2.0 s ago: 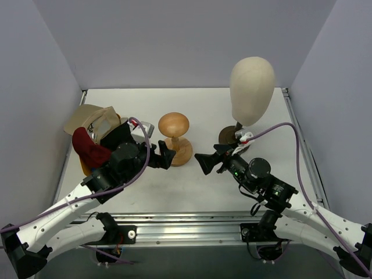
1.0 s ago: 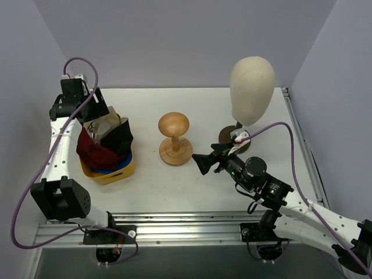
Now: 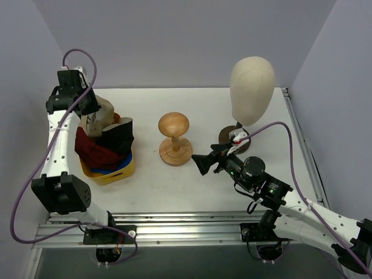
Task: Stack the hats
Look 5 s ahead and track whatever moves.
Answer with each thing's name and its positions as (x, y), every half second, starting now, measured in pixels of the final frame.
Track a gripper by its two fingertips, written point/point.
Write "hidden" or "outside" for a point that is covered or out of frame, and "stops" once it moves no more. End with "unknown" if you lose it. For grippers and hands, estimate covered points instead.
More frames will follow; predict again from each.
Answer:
tan baseball cap: (95, 117) (111, 119) (133, 139) (134, 150) (139, 153) (139, 154) (136, 156) (137, 157) (162, 146) (209, 101) (250, 93)
robot's left gripper: (98, 109)/(98, 109) (94, 94)/(94, 94) (123, 111)/(123, 111) (127, 124)/(127, 124) (129, 128)/(129, 128) (131, 129)/(131, 129) (131, 131)/(131, 131) (131, 131)/(131, 131) (134, 117)/(135, 116) (147, 121)/(158, 118) (159, 145)/(176, 145)
robot's right gripper: (192, 155)/(211, 145) (192, 156)/(210, 142) (185, 148)/(197, 133) (161, 160)/(171, 143) (153, 162)/(164, 147) (156, 155)/(163, 146) (153, 156)/(161, 146) (155, 157)/(157, 154) (183, 145)/(185, 143) (230, 103)/(233, 103) (269, 92)/(271, 94)

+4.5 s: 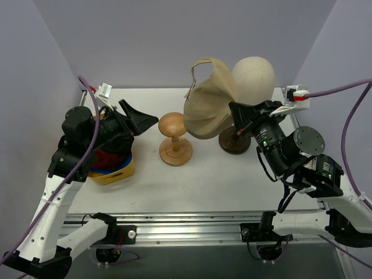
tan baseball cap: (209, 101) (250, 93) (249, 87) (252, 83) (254, 83) (253, 88) (253, 92) stops
robot's left gripper: (147, 121)/(158, 118) (160, 145)/(176, 145) (162, 147)/(181, 150) (162, 146)/(180, 149) (161, 146)/(180, 149) (164, 149)/(182, 153) (168, 149)/(185, 155) (184, 131)/(201, 138) (202, 115)/(219, 121) (220, 122)/(234, 128) (228, 116)/(241, 121)
robot's right gripper: (230, 103)/(233, 103) (269, 92)/(272, 94) (260, 85)/(264, 87) (278, 55)/(281, 57) (263, 57)/(266, 59) (260, 55)/(269, 60) (272, 69)/(291, 79) (266, 114)/(282, 118) (257, 128)/(270, 132) (256, 129)/(268, 134) (251, 127)/(264, 130)

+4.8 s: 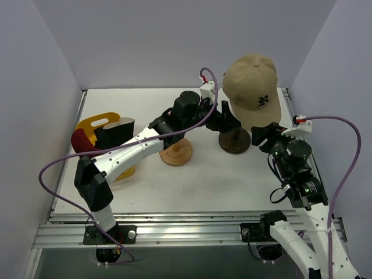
robot's left gripper: (226, 118)/(240, 123) (228, 115)/(242, 121) (230, 118)/(243, 122) (235, 118)/(245, 121) (241, 119)/(244, 120) (246, 119)/(247, 119) (248, 112)/(248, 112) (243, 112)/(243, 112) (237, 113)/(237, 113) (233, 111)/(233, 111) (228, 114)/(230, 110)
robot's right gripper: (253, 127)/(266, 131) (251, 125)/(263, 127) (259, 120)/(271, 123) (262, 103)/(276, 107) (260, 105)/(273, 108) (256, 108)/(270, 110) (261, 112)/(275, 114) (260, 116)/(277, 120) (254, 114)/(271, 121) (258, 101)/(271, 106) (270, 112)/(279, 118)

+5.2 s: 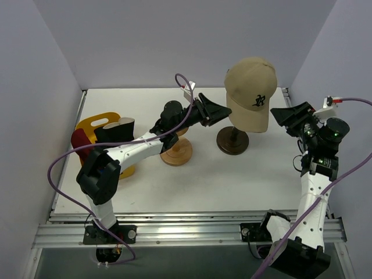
robot's left gripper: (228, 114)/(230, 110) (232, 111)/(233, 110) (235, 111)/(235, 111) (235, 111)/(235, 111) (235, 111)/(235, 110) (237, 111)/(237, 111) (239, 111)/(239, 111) (239, 111)/(239, 110) (238, 111)/(238, 110) (237, 115)/(238, 112) (230, 117)/(234, 111)
robot's right gripper: (273, 110)/(280, 116) (270, 112)/(276, 118) (269, 116)/(273, 121) (269, 117)/(273, 122) (268, 122)/(272, 128) (267, 124)/(271, 131) (270, 122)/(272, 129) (272, 121)/(274, 125) (278, 117)/(279, 119) stops

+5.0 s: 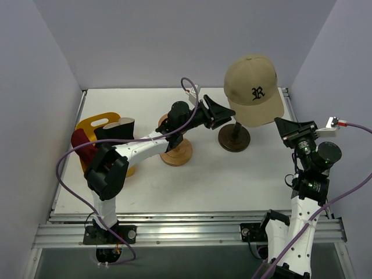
robot's left gripper: (230, 117)/(234, 111) (229, 116)/(235, 111) (234, 117)/(239, 113) (237, 112)/(240, 109) (235, 107)/(238, 103) (231, 100)/(234, 96) (230, 96)/(231, 95) (228, 93)/(228, 93) (220, 99)/(224, 95) (226, 114)/(234, 112) (234, 117)/(239, 115)
robot's right gripper: (276, 118)/(278, 120) (274, 120)/(276, 123) (273, 121)/(276, 124) (271, 123)/(274, 126) (271, 124)/(274, 126) (273, 120)/(276, 122) (274, 118)/(278, 120) (274, 118)/(279, 122) (271, 104)/(278, 109) stops

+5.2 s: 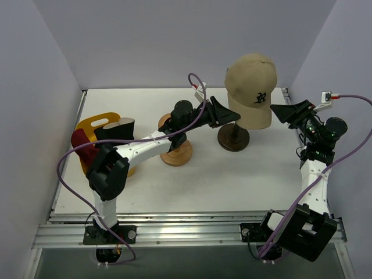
tan baseball cap: (251, 90) (252, 88) (251, 86) (248, 85) (244, 84) (243, 83) stops
cream mannequin head on dark stand: (247, 99) (246, 99) (245, 99) (244, 99) (241, 97) stops
robot's left gripper: (236, 117)/(240, 115) (242, 111)/(242, 111) (240, 104)/(240, 104) (233, 100)/(233, 100) (224, 98)/(224, 98) (224, 98)/(224, 98) (225, 99)/(225, 99) (225, 98)/(225, 98) (226, 98)/(224, 87) (220, 95)/(221, 82) (214, 93)/(217, 81)
robot's right gripper: (272, 106)/(279, 108) (272, 105)/(279, 108) (273, 103)/(279, 106) (273, 97)/(277, 99) (269, 95)/(273, 97) (263, 92)/(267, 94) (260, 97)/(264, 99) (260, 98)/(262, 100) (259, 99)/(262, 100) (255, 103)/(258, 104) (251, 103)/(255, 104)

